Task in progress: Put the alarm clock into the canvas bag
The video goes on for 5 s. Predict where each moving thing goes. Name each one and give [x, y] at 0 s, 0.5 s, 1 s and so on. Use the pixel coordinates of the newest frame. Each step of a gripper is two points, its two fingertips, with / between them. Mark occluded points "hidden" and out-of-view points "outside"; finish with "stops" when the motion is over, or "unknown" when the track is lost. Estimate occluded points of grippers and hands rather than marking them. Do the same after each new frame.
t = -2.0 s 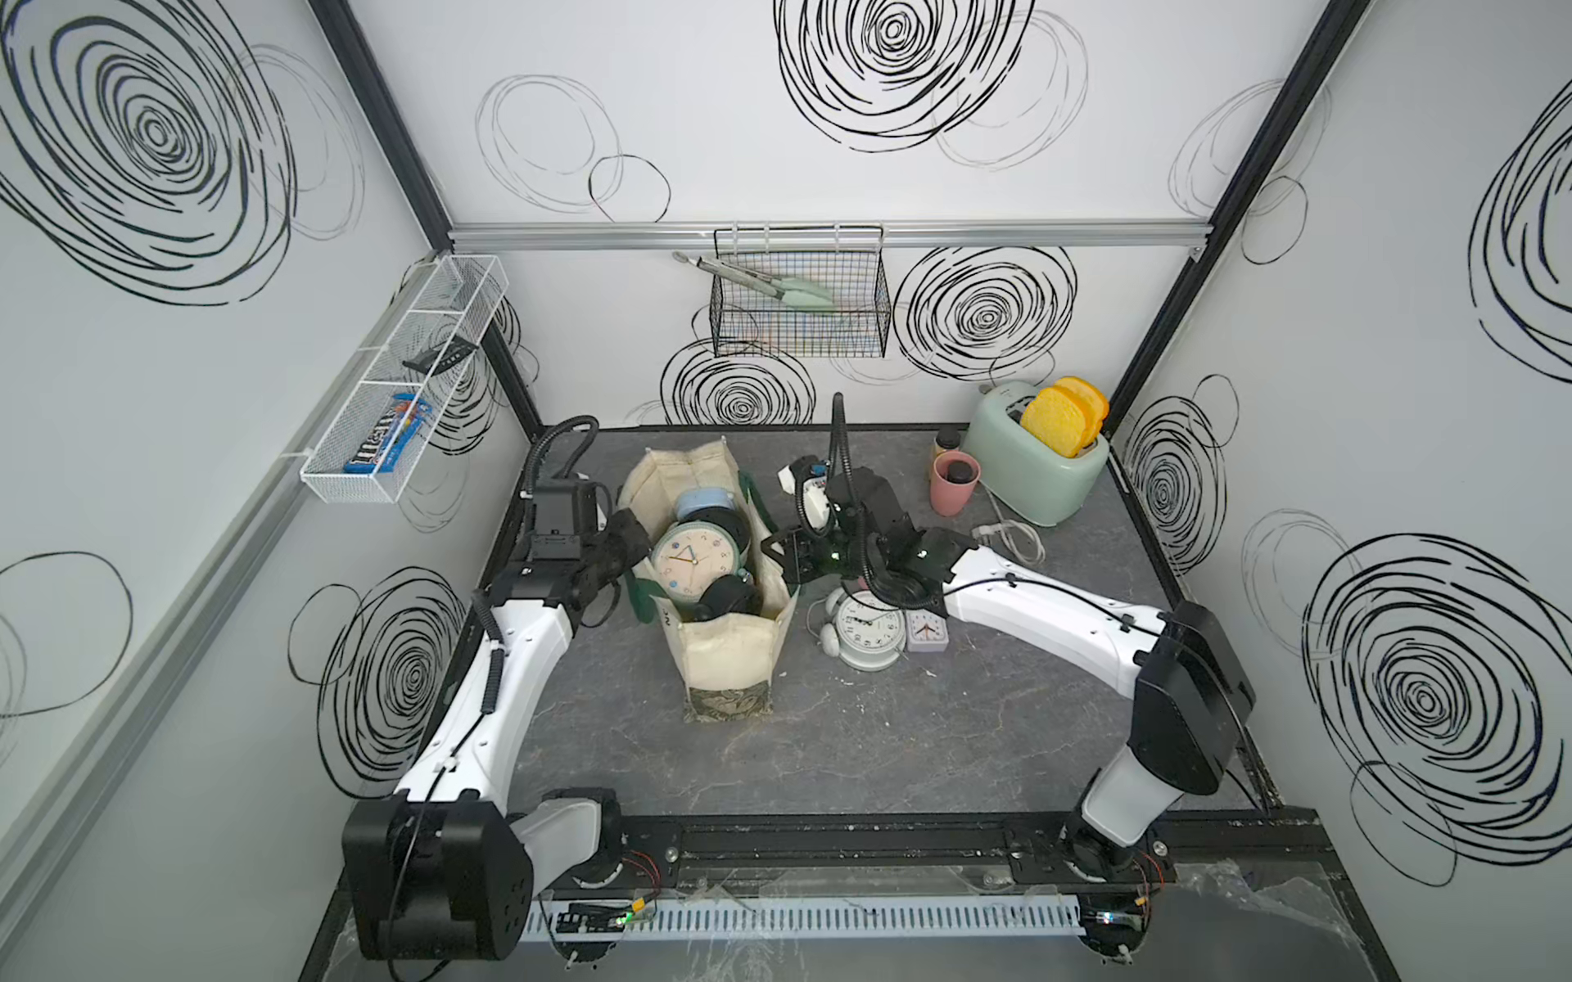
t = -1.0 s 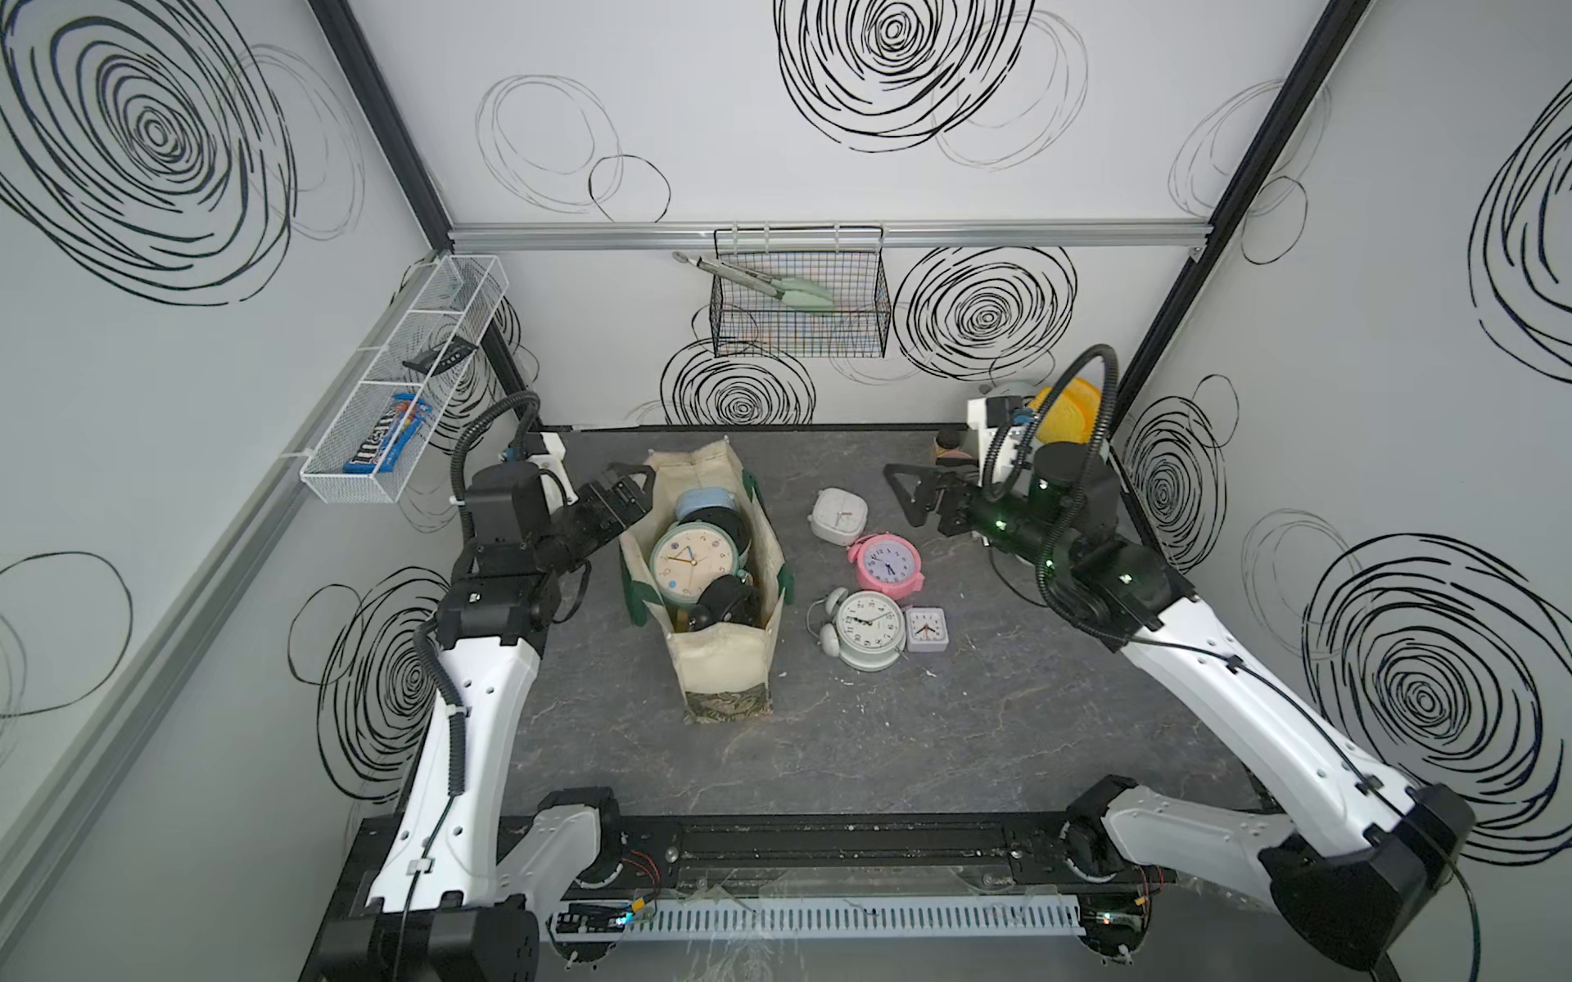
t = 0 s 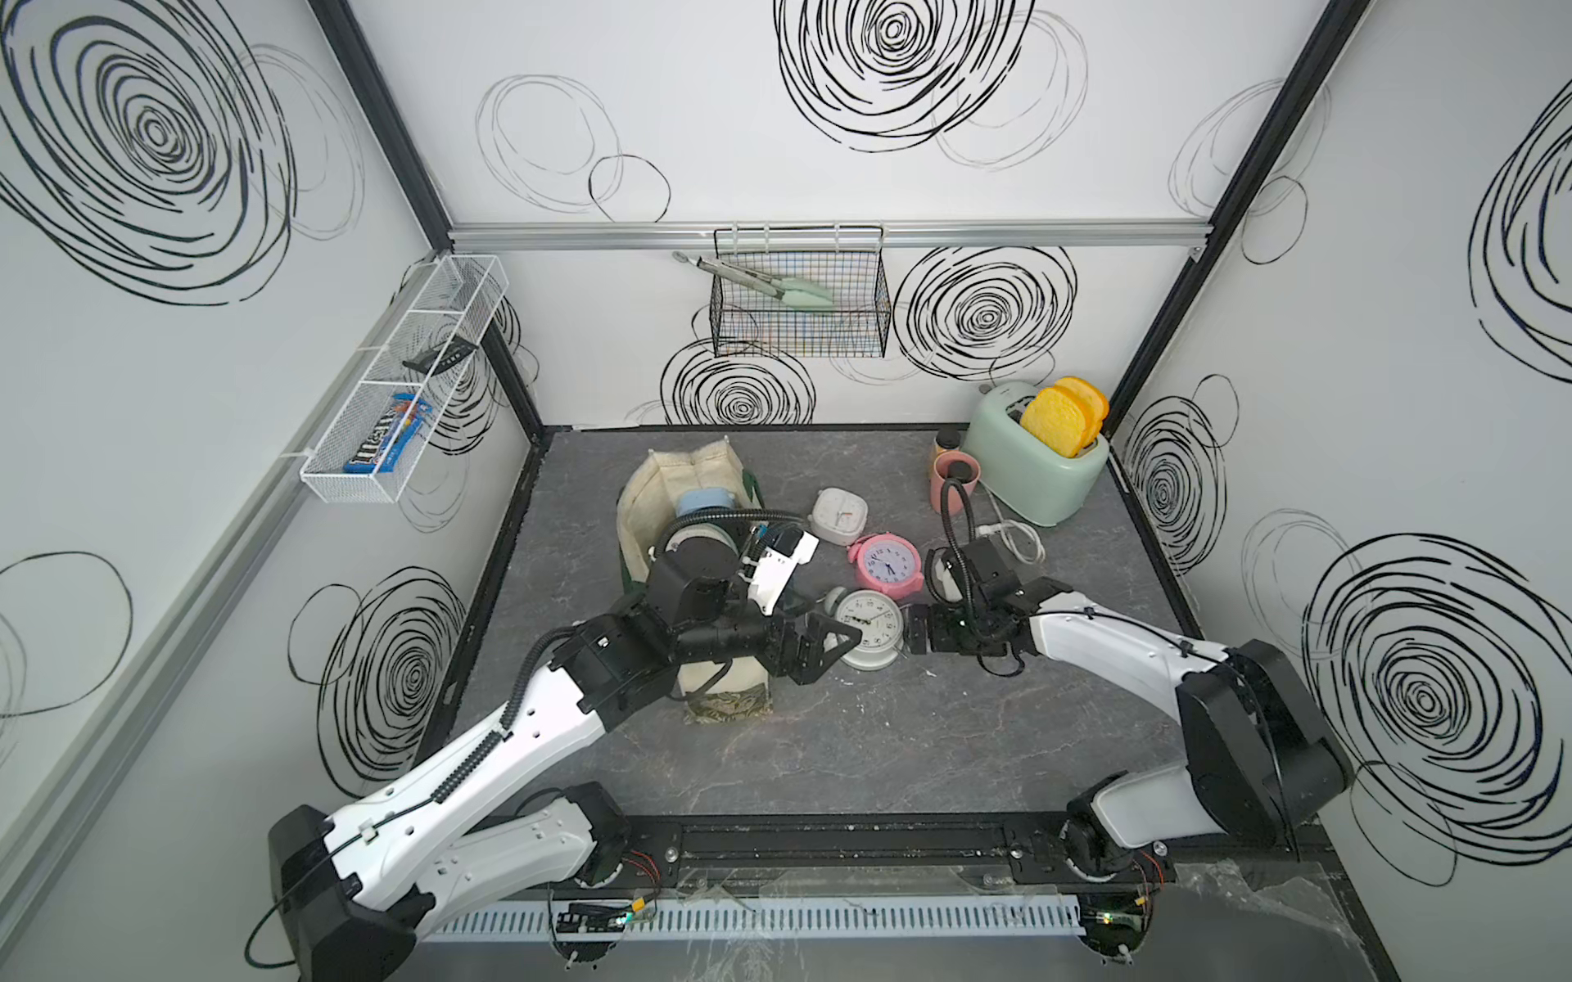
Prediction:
small lilac square alarm clock: [926, 628] [926, 628] [926, 628] [917, 596] [897, 554] [860, 587] [855, 585] [779, 538] [715, 498] hidden [732, 510]
robot's left gripper: [819, 602]/[858, 636] [807, 596]/[848, 629] [772, 572]/[816, 596] [732, 569]/[779, 581] [765, 529]/[811, 545] [813, 551]/[851, 572] [828, 570]/[847, 579] [767, 510]/[786, 511] [708, 495]/[727, 491] [724, 503]/[744, 494] [698, 494]/[749, 472]
robot's right gripper: [904, 637]/[960, 640] [906, 635]/[952, 637] [908, 633]/[943, 633] [913, 600]/[947, 599] [876, 576]/[905, 553] [837, 612]/[861, 571] [835, 611]/[859, 570] [831, 610]/[877, 550] [863, 581]/[913, 543] [888, 567]/[940, 544] [899, 565]/[954, 557]

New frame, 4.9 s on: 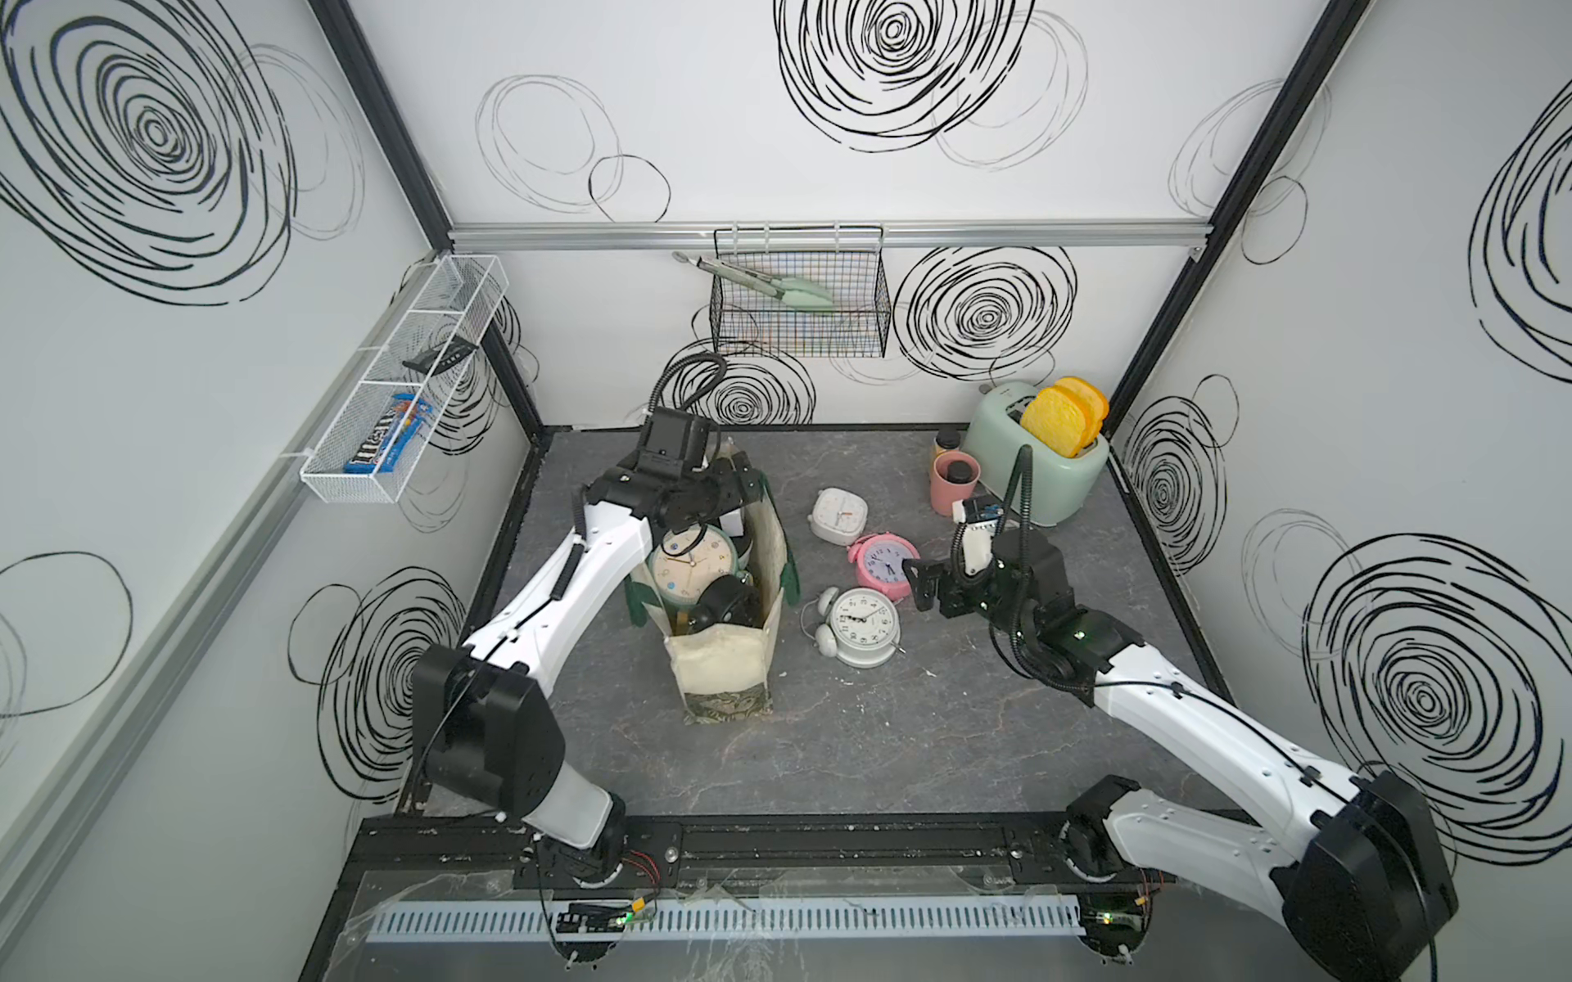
pink twin-bell alarm clock: [884, 565] [883, 561] [882, 551] [887, 543] [889, 541] [888, 539] [887, 536] [887, 535] [887, 535] [895, 523] [906, 496]
white twin-bell alarm clock: [857, 626] [857, 626] [853, 612] [850, 582] stops
robot's left gripper: [707, 499]/[756, 477] [683, 495]/[735, 480] [700, 532]/[753, 527] [699, 536]/[752, 531] [699, 544]/[752, 539] [701, 548]/[754, 544] [704, 549]/[757, 547] [704, 554]/[756, 553] [698, 554]/[750, 551] [739, 560]/[775, 558] [777, 557]/[817, 563]
robot's right gripper: [902, 564]/[957, 554] [883, 566]/[936, 560] [864, 581]/[916, 570] [877, 552]/[930, 545] [902, 547]/[952, 541] [897, 560]/[940, 545] [893, 561]/[934, 540] [888, 569]/[928, 548] [887, 571]/[926, 552] [890, 569]/[924, 555] [908, 519]/[948, 510]

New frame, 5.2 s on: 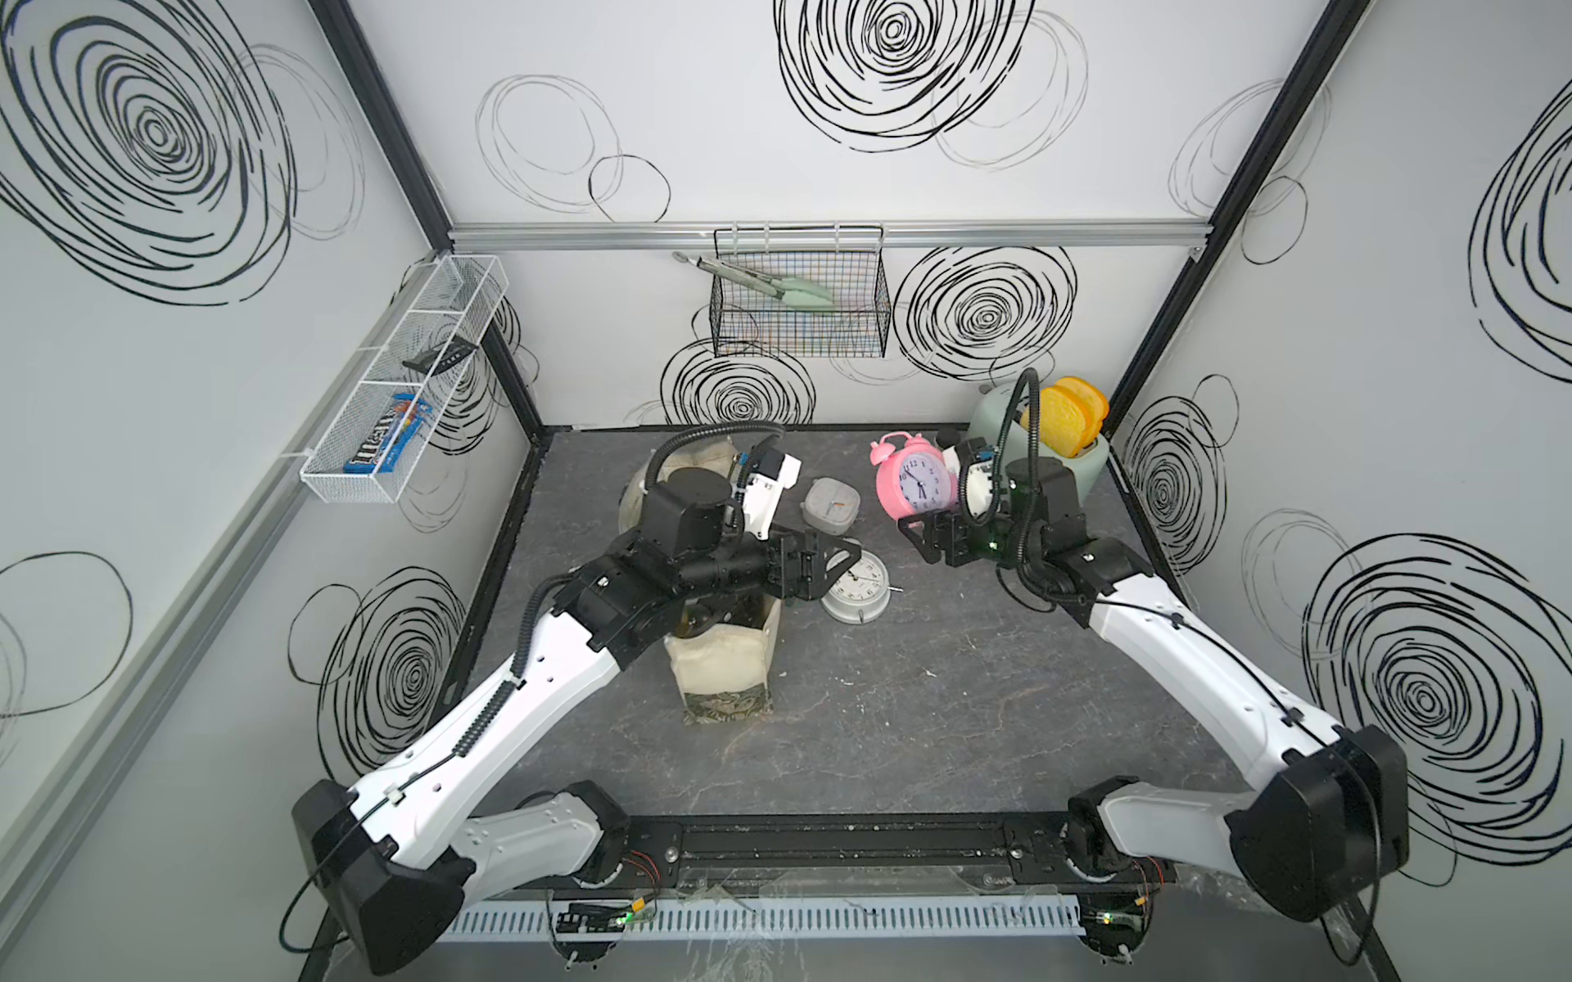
pink twin-bell alarm clock: [911, 476] [904, 481] [897, 487] [890, 496] [883, 502] [858, 504] [764, 493] [731, 499] [738, 516] [744, 533] [756, 573]
robot's left gripper: [812, 540]/[857, 554] [855, 535]/[910, 550] [856, 536]/[906, 541] [834, 499]/[881, 496] [853, 507]/[889, 503] [866, 520]/[892, 516] [802, 508]/[827, 504] [713, 525]/[742, 521] [715, 528]/[743, 523] [726, 530]/[753, 525] [750, 551]/[775, 545]
robot's right gripper: [900, 524]/[938, 512] [884, 543]/[918, 525] [887, 538]/[921, 523] [881, 554]/[913, 536] [877, 560]/[907, 541] [868, 565]/[898, 546] [838, 564]/[876, 534] [769, 570]/[805, 546] [766, 556]/[805, 534] [767, 540]/[780, 534] [775, 538]/[777, 537]

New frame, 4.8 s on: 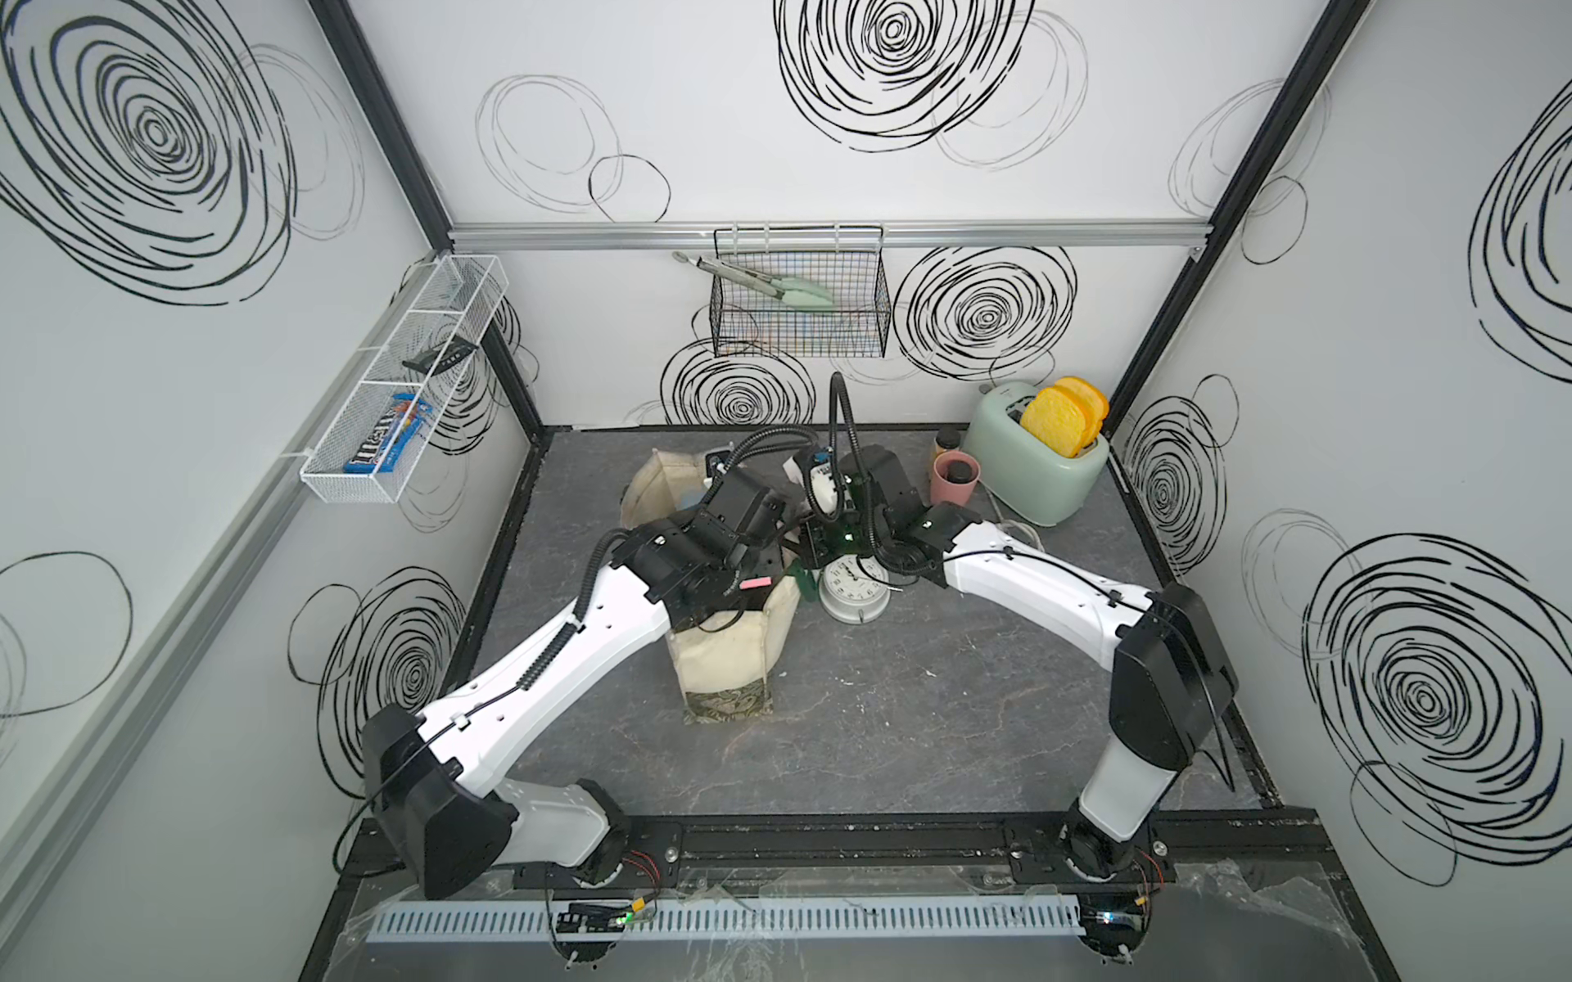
white twin-bell alarm clock: [850, 582] [850, 582] [850, 582] [850, 582] [850, 582] [850, 582] [851, 583] [867, 594] [892, 614] stops
robot's left gripper: [745, 543]/[771, 537] [750, 567]/[775, 561] [744, 567]/[784, 557] [721, 537]/[781, 524] [679, 533]/[737, 526] [695, 536]/[753, 542] stops
robot's right gripper: [776, 538]/[777, 537] [778, 539]/[779, 539] [778, 541]/[780, 541] [780, 543]/[781, 542] [774, 530]/[814, 506] [867, 535]/[915, 528] [822, 536]/[873, 533] [840, 555]/[880, 551] [881, 570]/[926, 566] [828, 564]/[860, 565] [834, 567]/[861, 574]

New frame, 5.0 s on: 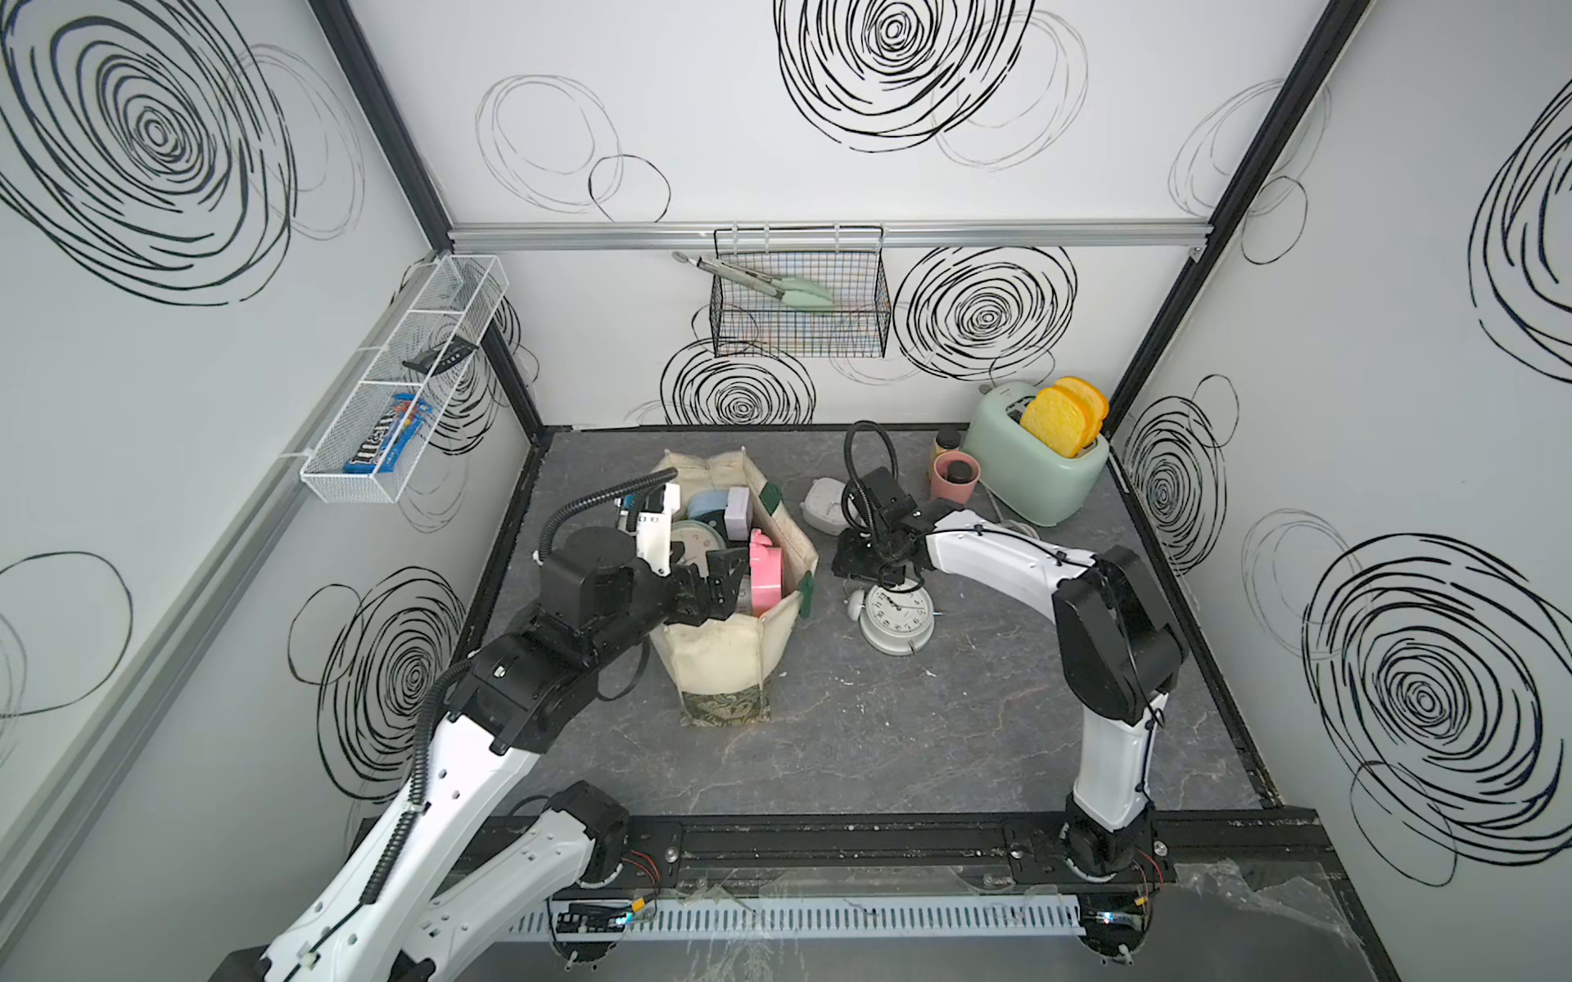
white twin-bell alarm clock: [892, 614] [892, 607] [893, 600] [895, 583] [898, 527] [901, 471] [918, 475] [921, 486] [921, 489] [895, 485] [862, 481]
robot's left gripper: [689, 545]/[749, 554] [689, 546]/[749, 556] [694, 549]/[754, 562] [684, 551]/[745, 562] [688, 551]/[747, 562] [785, 553]/[838, 590] [856, 539]/[914, 582] [873, 505]/[936, 540] [881, 497]/[937, 524] [896, 503]/[932, 522] [839, 499]/[877, 512]
robot's right gripper: [834, 566]/[861, 573] [835, 572]/[862, 581] [832, 578]/[844, 583] [845, 563]/[848, 564] [884, 527]/[886, 529] [913, 449]/[915, 451] [928, 449]/[930, 451] [933, 462]/[934, 464] [933, 466]/[934, 468] [930, 465]/[930, 467] [916, 458]/[932, 488]

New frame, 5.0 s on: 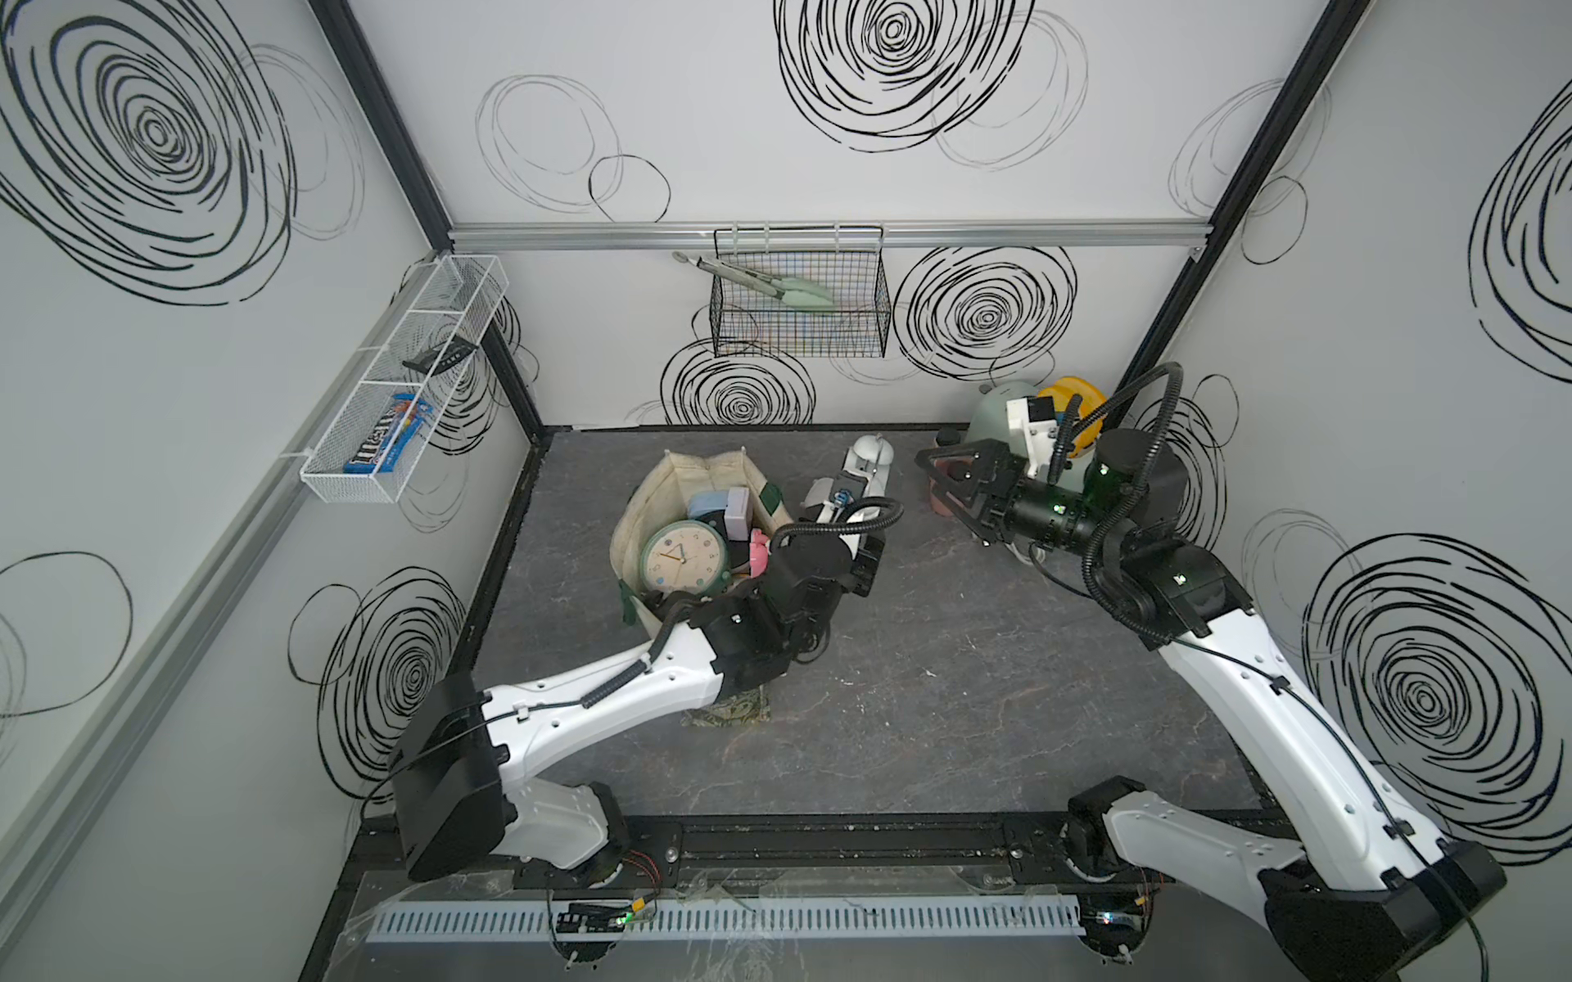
white twin-bell alarm clock: [862, 481] [739, 460] [698, 465] [698, 489] [695, 503] [693, 508] [690, 511] [690, 511] [689, 512] [696, 519] [698, 522]
green round clock with cream face: [683, 557] [683, 557] [683, 557] [684, 560] [703, 567] [715, 570] [717, 572] [717, 573] [718, 575] stops
robot's left gripper: [839, 499]/[877, 512] [673, 464]/[713, 467] [683, 479]/[717, 492] [683, 475]/[709, 499] [680, 489]/[702, 515] [669, 482]/[711, 523] [578, 464]/[654, 464] [599, 580]/[655, 561] [656, 562]/[657, 562] [642, 570]/[643, 570] [645, 583]/[650, 581]
robot's right gripper: [916, 458]/[932, 488] [817, 533]/[859, 526] [791, 528]/[820, 516] [790, 541]/[793, 540] [788, 542]/[789, 541] [787, 543]/[788, 542] [793, 542]/[794, 541] [788, 546]/[806, 537] [780, 542]/[781, 542] [797, 539]/[798, 539] [792, 557]/[797, 555]

